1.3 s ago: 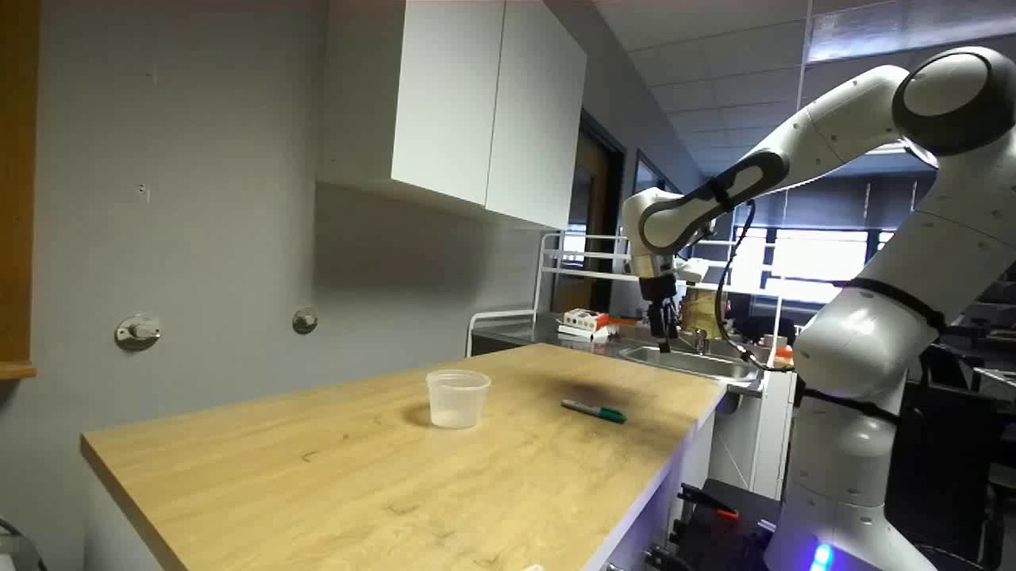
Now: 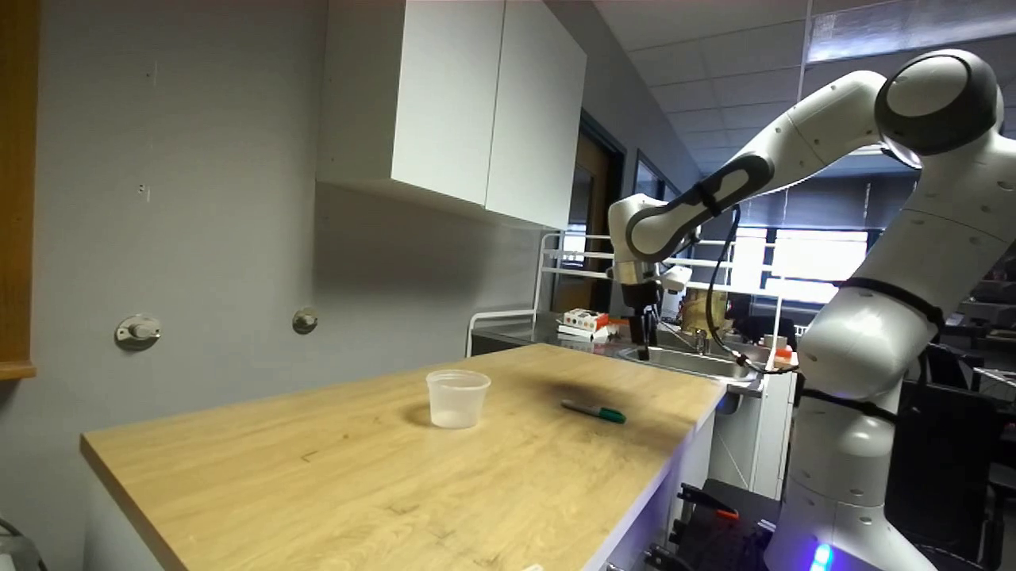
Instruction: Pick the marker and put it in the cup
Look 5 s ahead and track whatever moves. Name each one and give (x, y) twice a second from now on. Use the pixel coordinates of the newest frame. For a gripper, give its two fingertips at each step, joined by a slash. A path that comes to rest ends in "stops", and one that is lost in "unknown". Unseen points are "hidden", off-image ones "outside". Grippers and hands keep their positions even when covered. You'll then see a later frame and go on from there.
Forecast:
gripper: (653, 344)/(645, 358) (617, 362)/(606, 374) (597, 380)/(579, 392) (593, 409)/(576, 420) (587, 419)/(582, 423) (585, 419)/(584, 420) (607, 400)/(595, 409) (607, 383)/(590, 395) (598, 389)/(583, 401) (597, 398)/(583, 410) (597, 410)/(586, 420)

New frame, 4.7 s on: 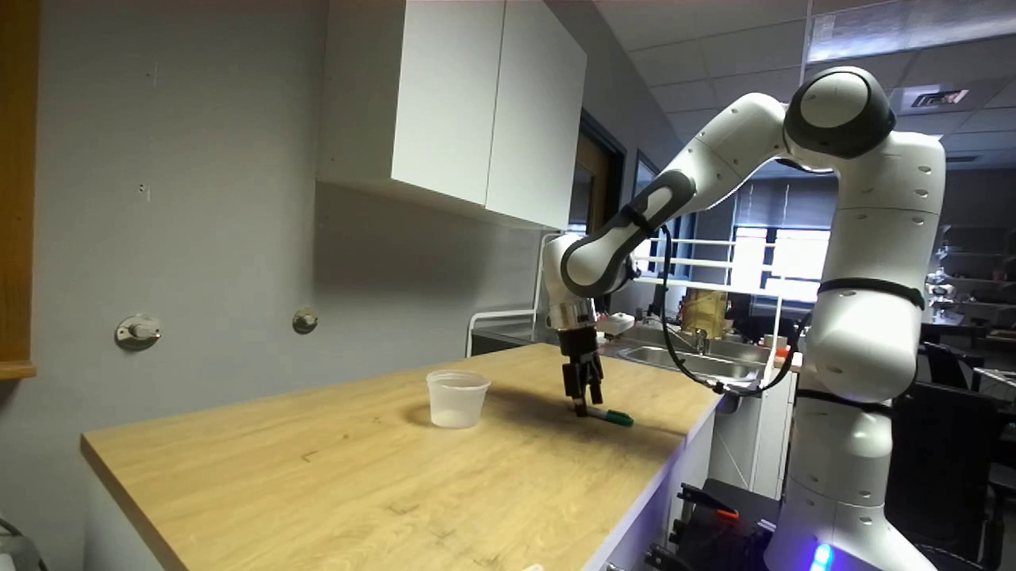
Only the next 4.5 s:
green-capped marker: (600, 414) (600, 414) (600, 416) (587, 394) (560, 348) (528, 320) (483, 319) (450, 329) (436, 341) (422, 352)
gripper: (597, 401)/(583, 414) (595, 411)/(586, 419) (591, 413)/(588, 415) (580, 395)/(577, 398) (553, 338)/(549, 341) (524, 310)/(519, 312) (479, 307)/(473, 308) (438, 334)/(432, 336) (420, 351)/(415, 353) (417, 346)/(412, 348)

